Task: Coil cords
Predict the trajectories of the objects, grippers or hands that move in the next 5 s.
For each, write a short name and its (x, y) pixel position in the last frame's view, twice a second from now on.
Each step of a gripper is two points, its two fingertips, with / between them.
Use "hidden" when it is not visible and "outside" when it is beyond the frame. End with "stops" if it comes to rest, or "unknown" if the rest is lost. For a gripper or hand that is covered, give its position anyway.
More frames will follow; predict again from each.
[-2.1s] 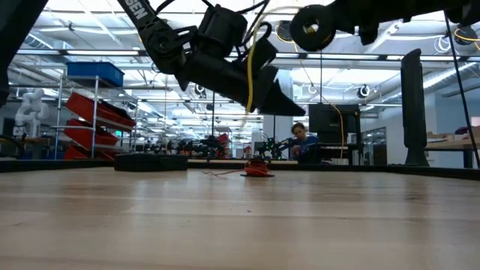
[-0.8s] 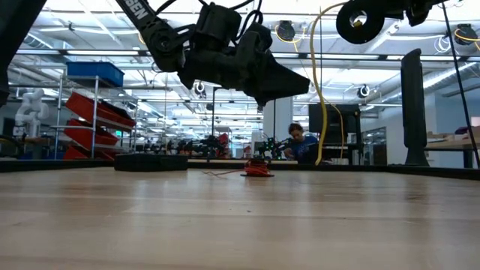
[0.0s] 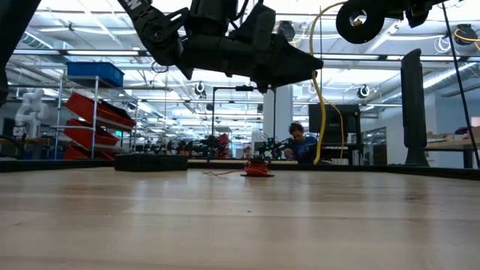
black spool: (359, 21) (359, 21) (359, 21) (355, 13) (328, 28) (305, 59) (316, 78) (319, 93) (323, 109) (325, 113) (333, 121)
yellow cord: (319, 80) (319, 80) (318, 80) (314, 82) (329, 104) (341, 115) (350, 126) (341, 127) (333, 127) (325, 125) (322, 126)
robot's left gripper: (317, 73)/(321, 65) (321, 87)/(325, 82) (320, 88)/(324, 85) (317, 89)/(317, 89) (340, 113)/(341, 113) (355, 115)/(355, 115) (362, 117)/(362, 117) (362, 108)/(362, 107) (340, 106)/(341, 106) (327, 102)/(327, 102) (321, 108)/(321, 108)
robot's right gripper: (355, 10)/(355, 10) (355, 10)/(355, 10) (355, 10)/(355, 10) (354, 7)/(354, 7) (327, 18)/(327, 18) (305, 51)/(305, 51) (319, 69)/(319, 69) (329, 91)/(329, 91) (324, 96)/(324, 96) (322, 104)/(322, 104) (329, 110)/(329, 110)

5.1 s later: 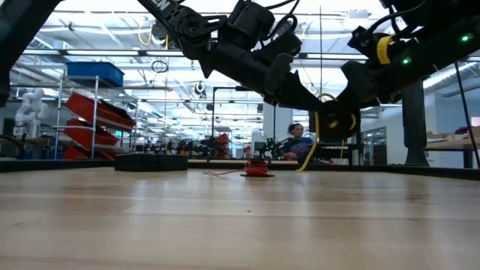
black spool: (335, 122) (332, 95) (329, 68) (326, 41) (324, 18) (324, 5) (325, 3) (316, 25) (313, 48) (319, 64) (326, 79)
yellow cord: (321, 126) (328, 110) (335, 94) (342, 77) (331, 57) (325, 45) (325, 44) (325, 56) (327, 68) (331, 74) (334, 82)
robot's left gripper: (321, 108)/(321, 108) (315, 115)/(315, 115) (327, 96)/(327, 96) (335, 74)/(335, 73) (327, 51)/(328, 50) (329, 56)/(330, 55) (330, 65)/(331, 64) (331, 68)/(331, 68) (338, 78)/(338, 78) (340, 79)/(340, 79) (341, 62)/(341, 62)
robot's right gripper: (330, 109)/(330, 109) (334, 83)/(334, 83) (328, 51)/(328, 51) (321, 32)/(321, 32) (323, 6)/(323, 6) outside outside (317, 13)/(317, 13) (306, 53)/(306, 53) (316, 55)/(316, 55) (322, 70)/(322, 70)

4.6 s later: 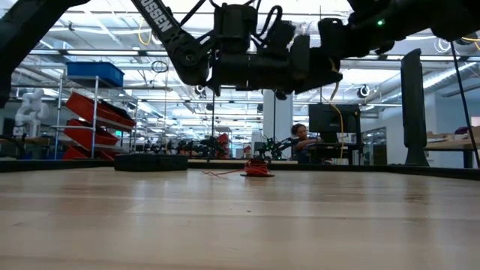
black spool: (320, 67) (327, 82) (330, 94) (333, 106) (337, 118) (337, 139) (337, 162) (339, 167) (341, 169) stops
yellow cord: (332, 76) (335, 84) (329, 92) (328, 106) (328, 121) (325, 143) (321, 162) (327, 169) (334, 172) (341, 174) (341, 174)
robot's left gripper: (340, 77)/(340, 77) (340, 64)/(340, 64) (329, 71)/(329, 71) (317, 100)/(317, 100) (311, 115)/(311, 115) (306, 150)/(309, 154) (299, 149)/(304, 155) (297, 147)/(302, 153) (297, 148)/(301, 154) (286, 126)/(289, 132) (263, 79)/(263, 81)
robot's right gripper: (318, 54)/(318, 54) (323, 72)/(323, 72) (323, 81)/(323, 81) (326, 90)/(326, 90) (326, 96)/(326, 96) (323, 128)/(323, 128) (321, 151)/(321, 151) (323, 161)/(323, 160) (338, 172)/(331, 159) (343, 137)/(336, 129) (351, 49)/(345, 51)

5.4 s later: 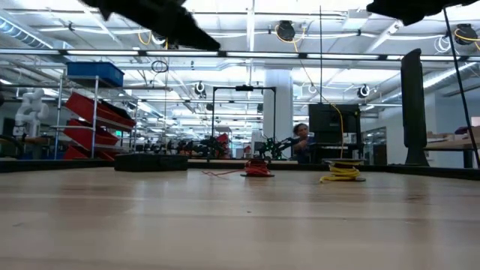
robot's left gripper: (223, 50)/(223, 50) (175, 50)/(173, 48) (148, 71)/(147, 68) (146, 68)/(143, 64) (146, 72)/(143, 69) (146, 80)/(144, 77) stops
robot's right gripper: (373, 0)/(366, 8) (405, 4)/(397, 14) (402, 3)/(393, 14) (388, 32)/(383, 39) (390, 62)/(383, 66) (396, 56)/(386, 60) stops

